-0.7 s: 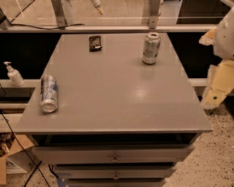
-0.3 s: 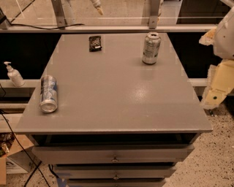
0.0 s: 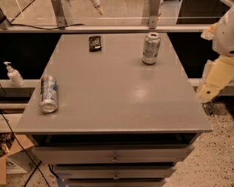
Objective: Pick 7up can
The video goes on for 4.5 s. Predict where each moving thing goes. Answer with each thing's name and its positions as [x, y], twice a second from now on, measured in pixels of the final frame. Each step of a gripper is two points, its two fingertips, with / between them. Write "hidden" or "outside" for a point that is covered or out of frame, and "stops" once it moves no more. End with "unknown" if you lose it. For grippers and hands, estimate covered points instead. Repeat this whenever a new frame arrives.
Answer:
silver 7up can: [151, 48] [151, 48] [151, 48] [151, 48] [151, 48] [151, 48] [151, 48] [151, 48] [151, 48] [151, 43]
robot gripper: [201, 101]/[198, 95] [190, 87]/[187, 81] [180, 78]/[178, 72] [171, 71]/[169, 66] [162, 65]/[161, 60] [149, 58]/[150, 53] [141, 54]/[144, 49] [135, 52]/[142, 45] [138, 48]/[145, 41] [143, 40]/[148, 35]

